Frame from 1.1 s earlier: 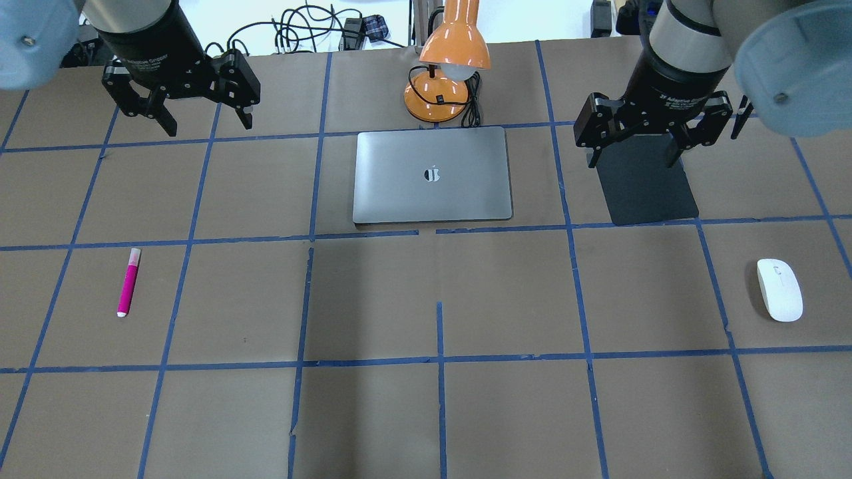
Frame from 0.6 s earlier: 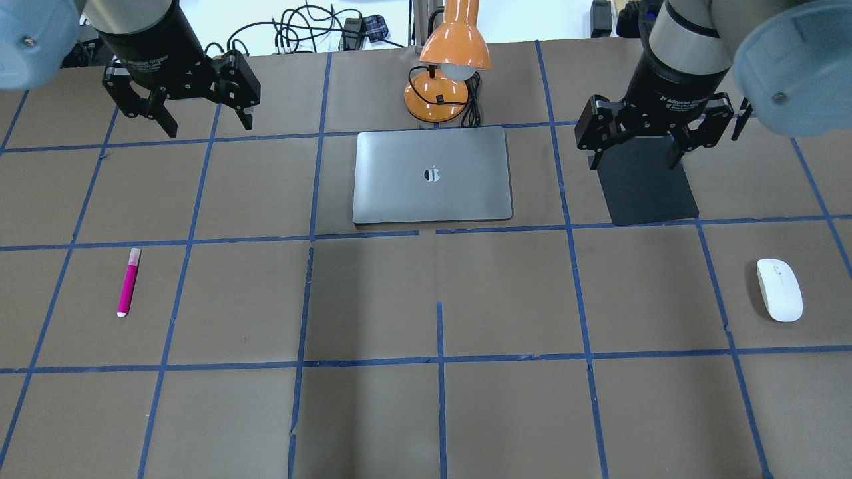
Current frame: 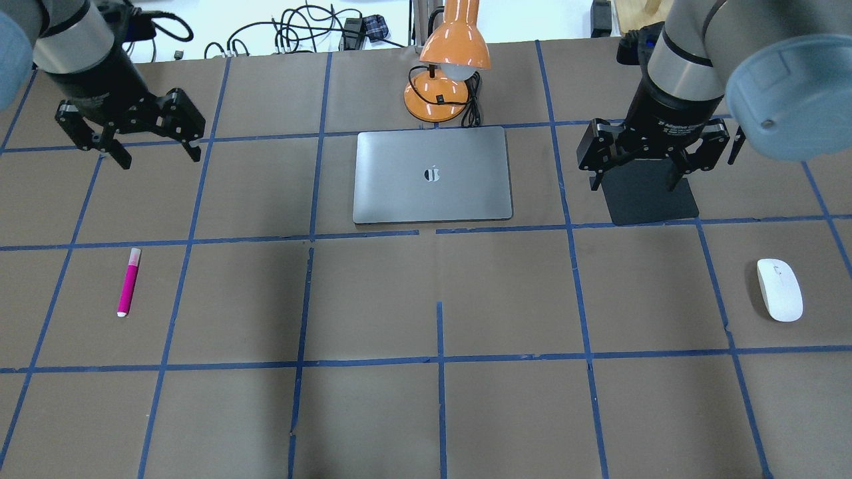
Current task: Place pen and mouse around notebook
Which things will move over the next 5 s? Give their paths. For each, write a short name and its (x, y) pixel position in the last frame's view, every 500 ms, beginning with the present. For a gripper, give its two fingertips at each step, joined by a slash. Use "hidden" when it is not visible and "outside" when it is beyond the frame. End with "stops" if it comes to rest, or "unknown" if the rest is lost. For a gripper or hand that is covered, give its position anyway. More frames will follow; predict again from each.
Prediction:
pink marker pen: (129, 282) (129, 282) (129, 282) (129, 282) (129, 282) (153, 274) (199, 258) (309, 254) (391, 283) (438, 306) (447, 303)
white computer mouse: (780, 290) (780, 290) (780, 290) (780, 290) (780, 290) (781, 290) (782, 289) (797, 256) (769, 187) (689, 148) (656, 163)
robot's left gripper: (131, 169)/(195, 162) (97, 229)/(149, 228) (95, 272)/(141, 269) (113, 282)/(140, 280) (119, 285)/(141, 284) (127, 285)/(135, 284) (184, 268)/(192, 264) (321, 261)/(327, 255) (412, 294)/(414, 286) (440, 315)/(442, 307) (448, 306)/(450, 297)
robot's right gripper: (596, 184)/(665, 186) (686, 176)/(756, 180) (770, 232)/(833, 236) (757, 275)/(813, 276) (758, 283)/(812, 282) (759, 292)/(810, 290) (759, 293)/(804, 292) (779, 261)/(814, 259) (753, 152)/(788, 149) (666, 153)/(697, 154) (638, 169)/(667, 170)

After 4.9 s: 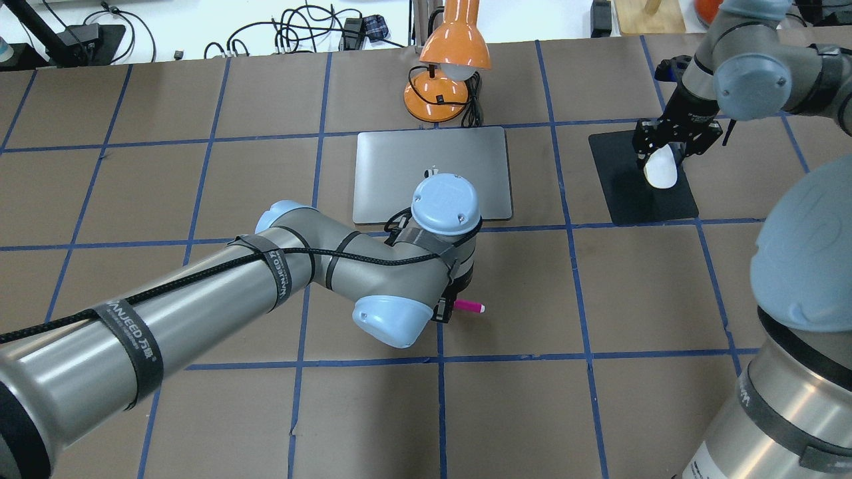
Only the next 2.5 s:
white computer mouse: (658, 161) (649, 173) (646, 180) stops
robot's left gripper: (448, 307)/(449, 299) (441, 308)/(452, 266) (382, 259)/(423, 223) (263, 200)/(331, 185) (197, 172)/(267, 172) (198, 179)/(267, 176)
robot's right gripper: (641, 166)/(670, 167) (631, 181)/(660, 183) (624, 167)/(669, 168) (619, 128)/(674, 126) (589, 146)/(657, 144) (593, 130)/(662, 127)

